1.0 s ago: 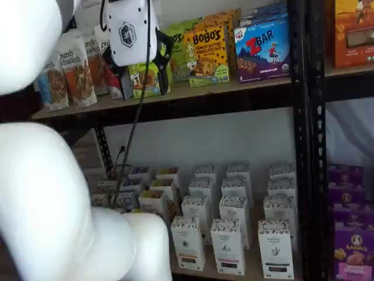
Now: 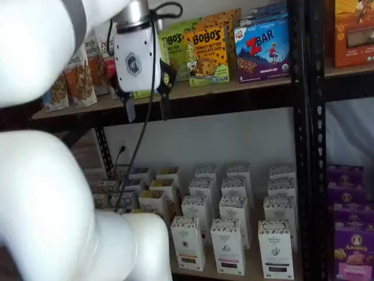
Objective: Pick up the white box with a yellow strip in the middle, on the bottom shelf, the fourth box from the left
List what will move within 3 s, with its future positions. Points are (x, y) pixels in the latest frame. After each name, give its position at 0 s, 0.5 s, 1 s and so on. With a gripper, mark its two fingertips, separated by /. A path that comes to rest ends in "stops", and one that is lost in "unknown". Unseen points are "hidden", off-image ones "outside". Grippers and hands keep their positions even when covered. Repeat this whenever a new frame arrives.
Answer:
gripper: (133, 113)/(165, 111) (149, 133)/(179, 130) (150, 157)/(178, 157) (151, 178)/(176, 177) (153, 191)/(176, 189) (155, 200)/(177, 198) (163, 201)/(183, 199)

